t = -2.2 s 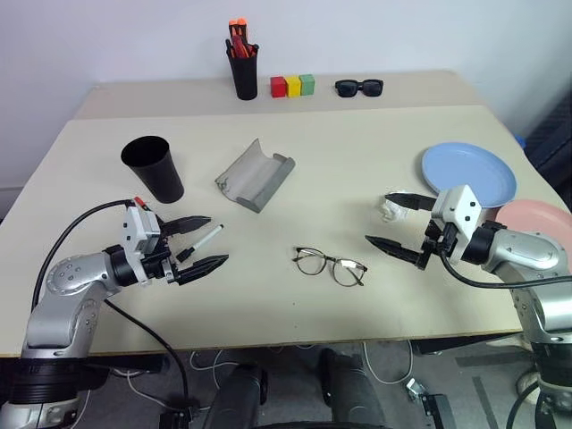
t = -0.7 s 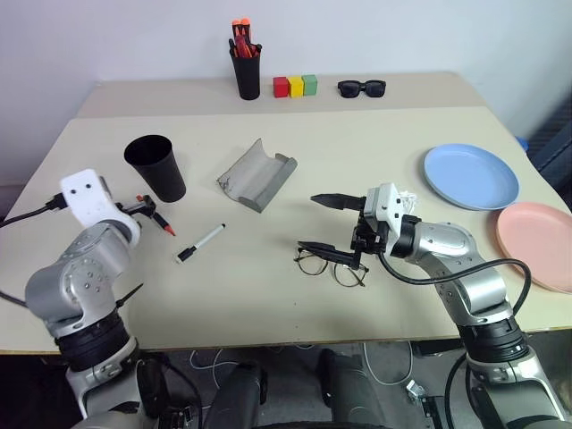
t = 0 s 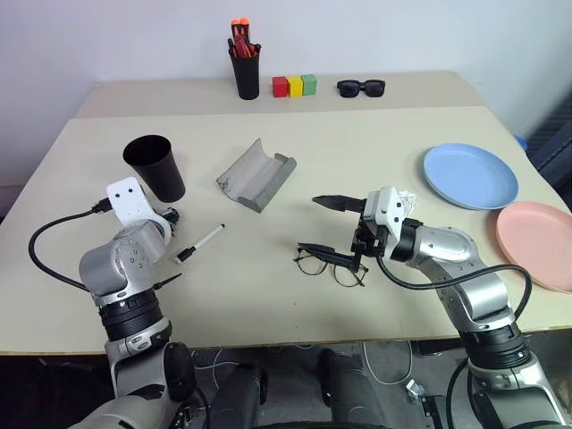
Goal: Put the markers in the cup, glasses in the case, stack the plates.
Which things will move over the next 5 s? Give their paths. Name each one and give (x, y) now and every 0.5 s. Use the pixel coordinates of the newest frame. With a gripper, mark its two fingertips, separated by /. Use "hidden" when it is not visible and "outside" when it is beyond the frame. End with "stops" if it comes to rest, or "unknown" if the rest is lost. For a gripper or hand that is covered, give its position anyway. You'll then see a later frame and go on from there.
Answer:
red and black marker: hidden hidden hidden (88, 38) (107, 54) (127, 99) (150, 161) (154, 162) (154, 162) (154, 162) hidden
white marker with black cap: (199, 244) (199, 244) (199, 244) (199, 244) (199, 244) (199, 244) (199, 244) (199, 244) (199, 244) (204, 232) (214, 124)
left gripper: (146, 222)/(162, 226) (113, 231)/(120, 232) (97, 161)/(103, 162) (93, 62)/(99, 62) (109, 71)/(116, 71) (112, 87)/(132, 87) (121, 112)/(163, 121) (171, 169)/(202, 193) (191, 237)/(212, 257) (200, 241)/(207, 251) (209, 141)/(212, 145)
right gripper: (312, 198)/(298, 244) (313, 198)/(299, 243) (312, 189)/(297, 232) (311, 177)/(294, 216) (314, 174)/(295, 213) (315, 175)/(296, 214) (320, 180)/(303, 220) (334, 194)/(319, 235) (332, 196)/(317, 237) (331, 193)/(315, 234) (329, 190)/(313, 231)

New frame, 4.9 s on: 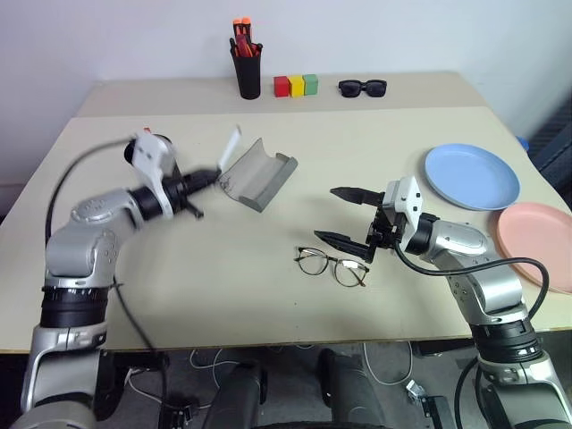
gray glasses case: (256, 177) (256, 177) (256, 177) (256, 177) (256, 177) (257, 177) (271, 181) (265, 192) (260, 203) (256, 213) (256, 213)
left gripper: (218, 171)/(221, 175) (175, 120)/(191, 124) (139, 113)/(170, 116) (103, 106)/(149, 107) (247, 152)/(276, 166) (277, 176)/(300, 186) (286, 194)/(290, 197) (273, 205)/(276, 210) (260, 217)/(261, 224) (253, 218)/(250, 239) (235, 224)/(238, 254)
right gripper: (330, 190)/(314, 231) (329, 188)/(312, 230) (328, 187)/(312, 228) (328, 186)/(311, 227) (334, 179)/(315, 217) (339, 181)/(318, 218) (341, 180)/(319, 217) (340, 178)/(318, 215) (339, 176)/(318, 214) (339, 181)/(318, 217) (338, 213)/(324, 238)

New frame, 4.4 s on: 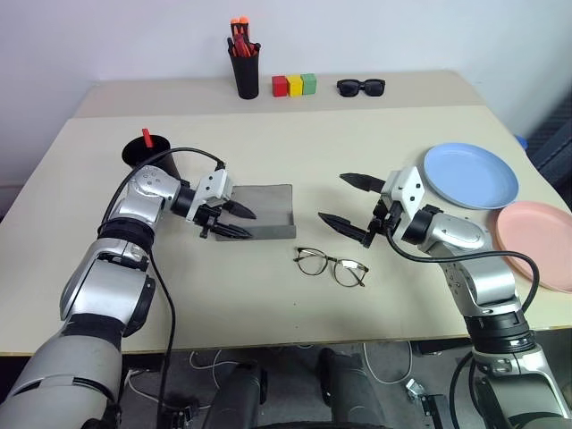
thin-framed eyeglasses: (330, 266) (333, 264) (336, 261) (324, 246) (286, 213) (248, 181) (244, 201) (245, 225) (247, 224) (250, 223) (252, 223)
left gripper: (256, 217)/(253, 236) (239, 223)/(240, 251) (221, 228)/(228, 266) (213, 229)/(223, 270) (213, 227)/(223, 267) (212, 224)/(223, 264) (210, 228)/(223, 267) (211, 223)/(224, 264) (219, 205)/(230, 235) (240, 158)/(243, 162) (246, 159)/(248, 163)
right gripper: (339, 175)/(317, 213) (338, 207)/(323, 234) (337, 238)/(328, 255) (323, 239)/(318, 251) (286, 208)/(282, 218) (249, 178)/(246, 185) (240, 198)/(238, 205) (244, 220)/(242, 231) (258, 201)/(250, 239) (288, 190)/(274, 230) (291, 190)/(274, 228)

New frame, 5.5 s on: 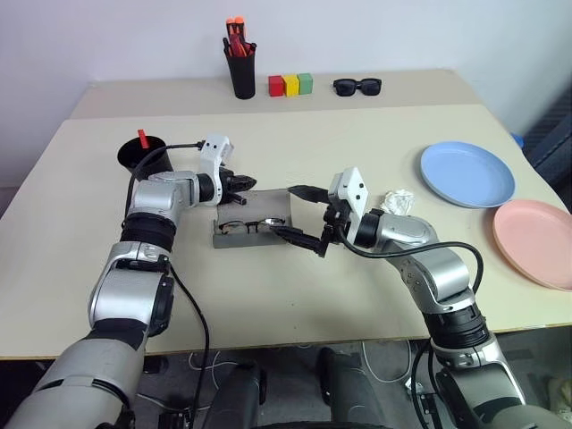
gray glasses case: (253, 218) (252, 229) (250, 240) stops
pink plate: (548, 246) (548, 246) (548, 246) (548, 246) (548, 246) (549, 246) (551, 245) (552, 164) (482, 172) (470, 169) (468, 170)
crumpled white tissue: (398, 206) (398, 206) (398, 206) (398, 206) (398, 206) (398, 206) (398, 206) (398, 206) (398, 206) (397, 205) (418, 180)
left gripper: (255, 180)/(257, 182) (254, 201)/(257, 204) (251, 224)/(255, 228) (245, 195)/(256, 207) (251, 160)/(269, 189) (264, 166)/(275, 202) (271, 172)/(278, 208) (269, 171)/(279, 206) (261, 173)/(274, 208) (261, 171)/(274, 206) (262, 168)/(275, 203)
right gripper: (287, 189)/(269, 227) (289, 186)/(270, 223) (290, 182)/(272, 219) (326, 160)/(301, 192) (420, 155)/(386, 174) (491, 206)/(464, 219) (512, 246)/(503, 256) (507, 164)/(498, 174) (434, 175)/(424, 181) (435, 165)/(402, 178) (423, 173)/(405, 186)

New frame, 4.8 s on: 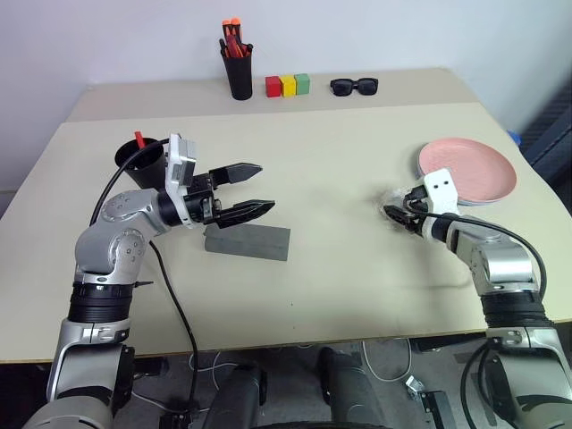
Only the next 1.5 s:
crumpled white tissue: (395, 204) (451, 144) (446, 167) (450, 173)
left gripper: (263, 168)/(275, 203) (260, 167)/(273, 202) (256, 173)/(271, 207) (228, 208)/(245, 243)
right gripper: (405, 194)/(383, 208) (450, 142)/(437, 152) (441, 115)/(405, 130) (386, 165)/(366, 197)

